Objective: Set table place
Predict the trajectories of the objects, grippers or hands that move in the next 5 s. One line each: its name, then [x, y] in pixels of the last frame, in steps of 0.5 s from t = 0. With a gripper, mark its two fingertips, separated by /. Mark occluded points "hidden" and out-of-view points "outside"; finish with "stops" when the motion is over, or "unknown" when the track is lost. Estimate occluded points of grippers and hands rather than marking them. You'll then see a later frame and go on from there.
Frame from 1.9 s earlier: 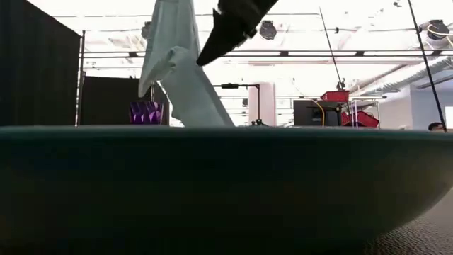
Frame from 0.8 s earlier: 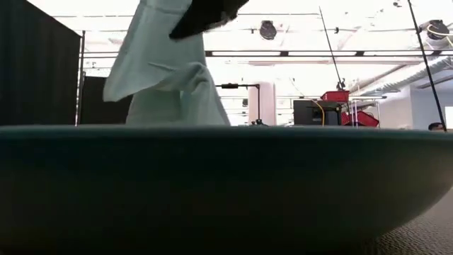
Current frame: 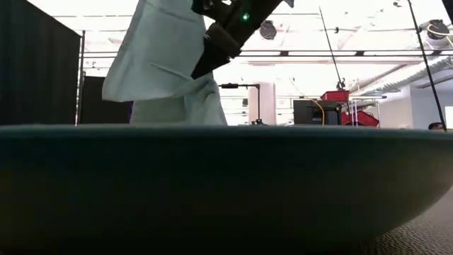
light blue cloth napkin: [167, 76] [187, 80] [181, 81] [149, 80] [141, 81] [144, 81] [151, 82] [182, 80] [223, 80] [232, 86] [232, 93]
right gripper: [191, 76]/[194, 79] [224, 72]/[228, 74] [241, 55]/[244, 58] [193, 32]/[202, 40] [142, 55]/[154, 62] [163, 96]/[166, 100] [180, 99]/[183, 102] [229, 60]/[232, 61] [273, 6]/[277, 8] [280, 6]/[284, 8] [292, 29]/[295, 30]

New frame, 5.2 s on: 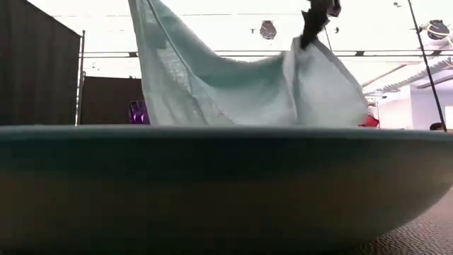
light blue cloth napkin: [234, 98] [221, 118] [208, 133] [205, 139] [205, 140] [210, 133] [220, 115] [231, 98] [232, 83] [227, 69] [206, 70]
teal plate: [214, 188] [214, 188] [214, 188] [214, 188] [214, 188] [217, 187] [226, 184] [234, 181] stops
left gripper: outside [144, 30]/[147, 28] [161, 74]/[164, 70] [169, 93]/[173, 90] [170, 95]/[173, 92] [168, 82]/[171, 79] [162, 50]/[165, 47] [156, 17]/[159, 15] outside outside outside
right gripper: [301, 47]/[304, 49] [326, 94]/[328, 95] [297, 82]/[300, 85] [292, 121]/[297, 124] [302, 151]/[307, 153] [304, 135]/[307, 137] [300, 84]/[303, 85] [295, 32]/[298, 33] outside outside outside

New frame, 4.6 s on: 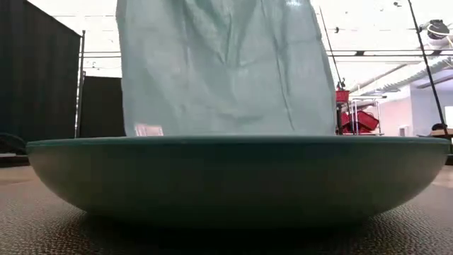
light blue cloth napkin: [226, 67] [201, 71] [178, 74] [164, 79] [140, 83] [134, 86] [128, 90] [121, 101] [117, 110] [118, 118] [120, 124]
left gripper: outside outside outside outside outside outside outside outside outside [84, 20]/[86, 17] [81, 34]/[83, 31]
right gripper: outside outside outside [279, 7]/[282, 8] [256, 33]/[258, 34] [244, 44]/[247, 45] [236, 55]/[238, 56] [229, 59]/[231, 60] [234, 75]/[236, 76] [253, 84]/[256, 85] [265, 88]/[268, 89]

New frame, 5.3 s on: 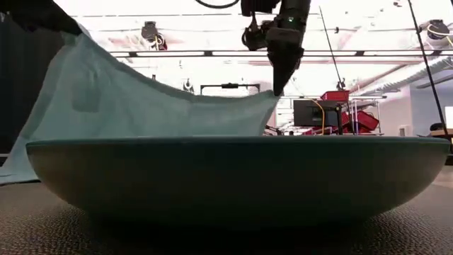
light blue cloth napkin: [122, 126] [119, 136] [113, 140] [110, 145] [110, 145] [115, 163] stops
left gripper: [79, 35]/[81, 33] [50, 60]/[52, 57] [30, 74]/[34, 70] [17, 93]/[21, 89] [16, 93]/[20, 89] [25, 92]/[31, 88] [72, 82]/[78, 79] [156, 65]/[162, 60] [206, 70]/[211, 61] [235, 100]/[241, 92] [237, 123]/[243, 118]
right gripper: [275, 95]/[278, 96] [278, 103]/[281, 104] [283, 102]/[286, 103] [286, 105]/[289, 105] [289, 107]/[292, 107] [295, 109]/[299, 109] [297, 105]/[301, 104] [293, 118]/[298, 123] [290, 121]/[296, 129] [299, 136]/[304, 143] [302, 142]/[307, 147]

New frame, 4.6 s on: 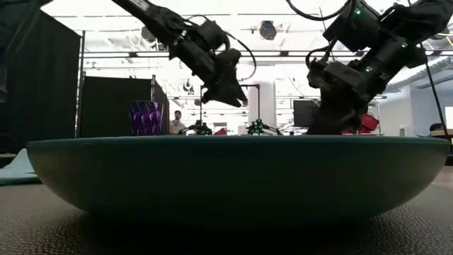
light blue cloth napkin: [117, 167] [117, 166] [117, 164] [117, 164] [117, 164] [117, 164] [116, 165] [115, 167] [113, 169] [106, 167] [99, 168]
teal plate: [238, 180] [238, 179] [238, 178] [238, 178] [238, 178] [238, 178] [238, 178] [238, 178] [238, 178] [255, 179] [255, 179]
left gripper: [240, 107]/[246, 100] [236, 127]/[242, 122] [232, 147]/[237, 145] [170, 120]/[173, 117] [98, 147]/[104, 145] [65, 156]/[74, 154] [49, 161]/[58, 159] [58, 168]/[65, 165] [67, 174]/[72, 172] [62, 164]/[68, 163] [83, 108]/[92, 106]
right gripper: [301, 140]/[306, 147] [303, 143]/[308, 148] [304, 145]/[309, 149] [301, 144]/[305, 147] [282, 146]/[286, 149] [279, 147]/[283, 149] [277, 147]/[280, 149] [259, 147]/[263, 149] [242, 147]/[246, 149] [230, 143]/[234, 145] [212, 98]/[217, 107]

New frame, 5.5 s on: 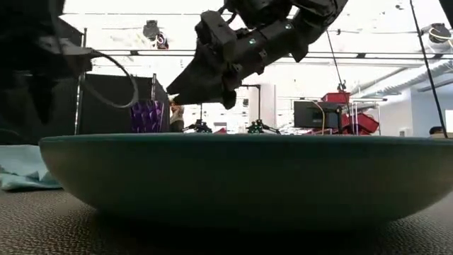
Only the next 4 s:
teal plate: [255, 179] [255, 179] [255, 179] [255, 179] [255, 179] [255, 179] [255, 179] [244, 102] [282, 142]
left gripper: [44, 125]/[48, 122] [26, 132]/[30, 129] [10, 136]/[15, 133] outside [16, 157]/[20, 156] outside [13, 153]/[18, 150] [23, 151]/[28, 148] [26, 150]/[32, 148]
right gripper: [166, 90]/[173, 102] [112, 94]/[122, 109] [71, 98]/[91, 116] [51, 92]/[78, 115] [33, 86]/[74, 113] [38, 94]/[74, 113] [21, 86]/[64, 108] [35, 154]/[70, 154] [44, 173]/[78, 167]

